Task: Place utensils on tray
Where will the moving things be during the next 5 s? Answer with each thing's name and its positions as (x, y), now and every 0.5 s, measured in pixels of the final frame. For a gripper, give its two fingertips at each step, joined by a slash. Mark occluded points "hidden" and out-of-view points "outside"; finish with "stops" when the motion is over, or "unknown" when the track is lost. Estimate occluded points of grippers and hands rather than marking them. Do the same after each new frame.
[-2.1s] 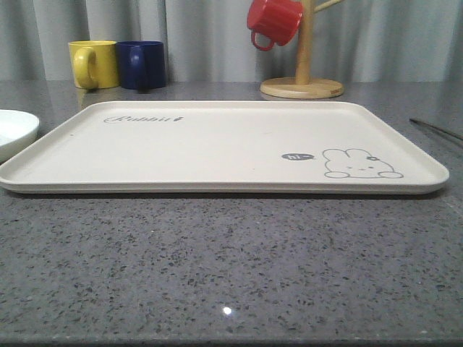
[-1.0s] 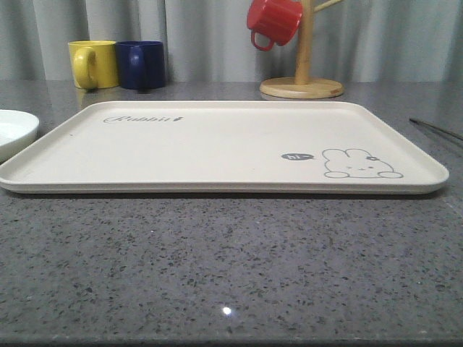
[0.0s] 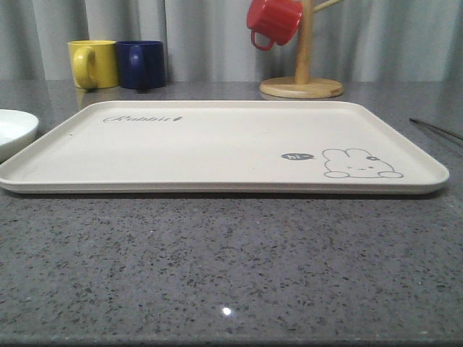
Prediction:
white plate: (14, 134) (14, 134) (14, 134) (14, 99) (14, 65) (111, 35) (139, 118) (135, 136) (139, 135) stops
left gripper: outside outside outside outside outside (35, 37)/(25, 43) (72, 109)/(62, 116) (69, 106)/(52, 114) outside outside outside

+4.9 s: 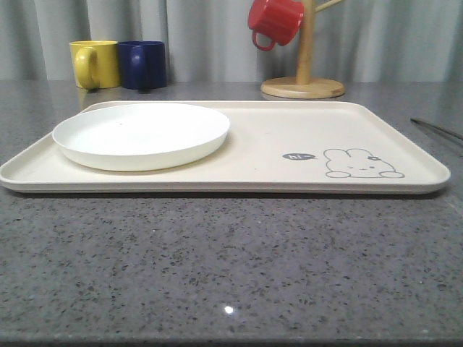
metal fork: (443, 131) (443, 131) (443, 131) (443, 131) (443, 131) (443, 131) (428, 84) (316, 82) (280, 132) (269, 142) (268, 142)
right gripper: outside outside outside outside (454, 130)/(462, 130) (460, 145)/(462, 145) (425, 94)/(436, 93) (303, 82)/(315, 81) (271, 132)/(282, 131) (259, 117)/(288, 117) (370, 63)/(402, 61)

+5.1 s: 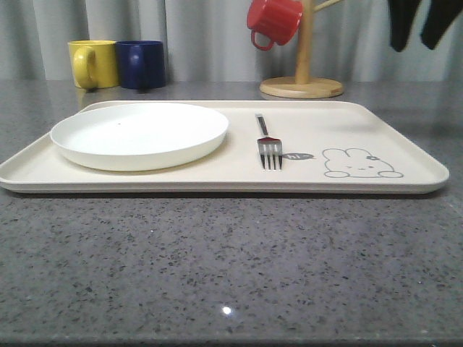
pair of metal chopsticks: hidden hidden hidden hidden hidden (404, 74) (323, 130) (320, 144) stops
right gripper: (398, 51)/(430, 48) outside outside outside outside (424, 94)/(439, 95) (321, 146)/(342, 149) (332, 141)/(366, 143) (418, 79)/(455, 74) outside outside

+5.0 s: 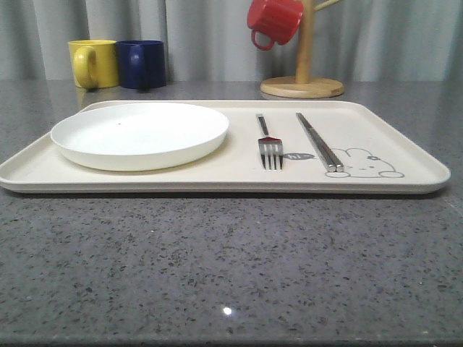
metal spoon: hidden hidden hidden (389, 113) (388, 140) (377, 147) stops
right gripper: outside outside outside (364, 107)/(376, 107) (368, 133)/(381, 133) (371, 106)/(391, 108) (387, 68)/(396, 69) outside outside outside outside

